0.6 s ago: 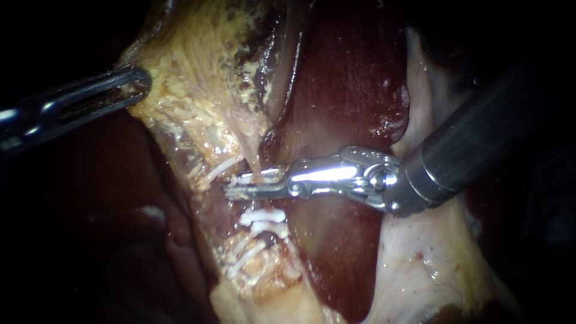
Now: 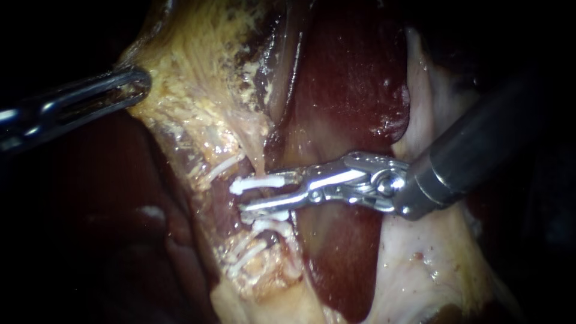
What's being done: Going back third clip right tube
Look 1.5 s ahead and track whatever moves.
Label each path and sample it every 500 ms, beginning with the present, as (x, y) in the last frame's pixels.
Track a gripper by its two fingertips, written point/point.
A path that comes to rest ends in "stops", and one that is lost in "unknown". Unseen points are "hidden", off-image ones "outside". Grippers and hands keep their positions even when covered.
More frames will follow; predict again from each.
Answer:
white surgical clip: (257, 183) (257, 183) (257, 183) (273, 182)
yellowish gallbladder: (207, 79) (207, 79) (207, 79) (229, 81)
left gripper: (147, 77)/(148, 88) (147, 77)/(148, 88) (147, 77)/(148, 88) (184, 84)/(186, 95)
right gripper: (241, 179)/(240, 210) (285, 173)/(286, 221) (329, 151)/(333, 210) (340, 147)/(345, 208)

